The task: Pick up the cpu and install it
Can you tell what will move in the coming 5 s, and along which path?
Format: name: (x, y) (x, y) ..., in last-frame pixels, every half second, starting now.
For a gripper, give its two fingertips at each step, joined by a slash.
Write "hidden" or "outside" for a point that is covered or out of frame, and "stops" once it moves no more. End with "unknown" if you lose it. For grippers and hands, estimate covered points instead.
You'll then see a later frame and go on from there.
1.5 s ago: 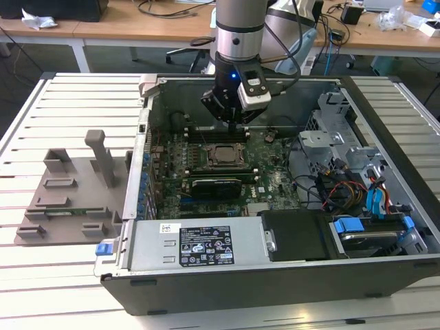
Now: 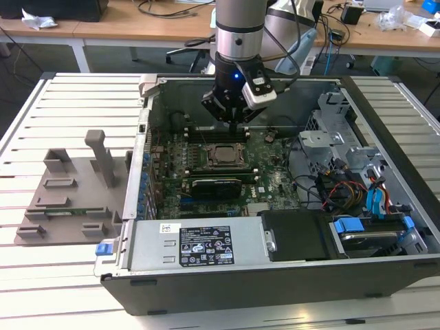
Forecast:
gripper: (232, 136)/(232, 136) (233, 136)/(232, 136) (233, 136)/(232, 136) (233, 136)/(233, 136) (233, 136)/(233, 136) (233, 135)/(232, 135) (230, 135)/(230, 135) (226, 135)/(226, 135) (220, 135)/(220, 135) (217, 135)/(216, 135) (212, 135)/(212, 135)

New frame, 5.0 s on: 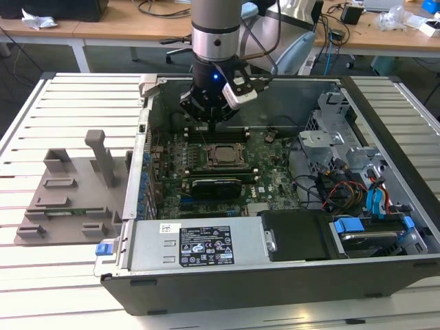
gripper: (212, 135)/(212, 135) (209, 136)/(208, 136) (206, 136)/(206, 136) (203, 136)/(202, 136) (200, 136)/(200, 136) (198, 136)/(198, 136) (196, 136)/(195, 136) (193, 136)/(193, 136) (190, 136)/(190, 136) (189, 133)/(189, 133) (189, 129)/(188, 129)

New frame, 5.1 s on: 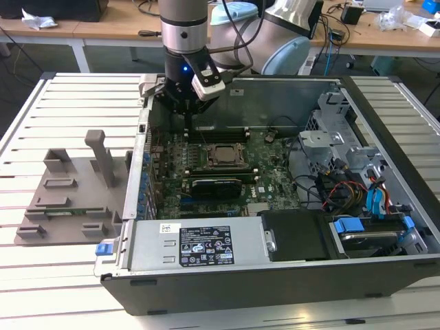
metal CPU socket lever: (201, 134) (201, 134) (202, 134) (204, 133) (205, 133) (207, 133) (209, 133) (218, 136) (221, 138) stops
gripper: (189, 128)/(188, 128) (189, 128)/(189, 128) (192, 128)/(191, 128) (197, 128)/(197, 128) (200, 128)/(200, 128) (202, 128)/(202, 128) (204, 128)/(204, 128) (207, 128)/(207, 128) (212, 128)/(212, 128) stops

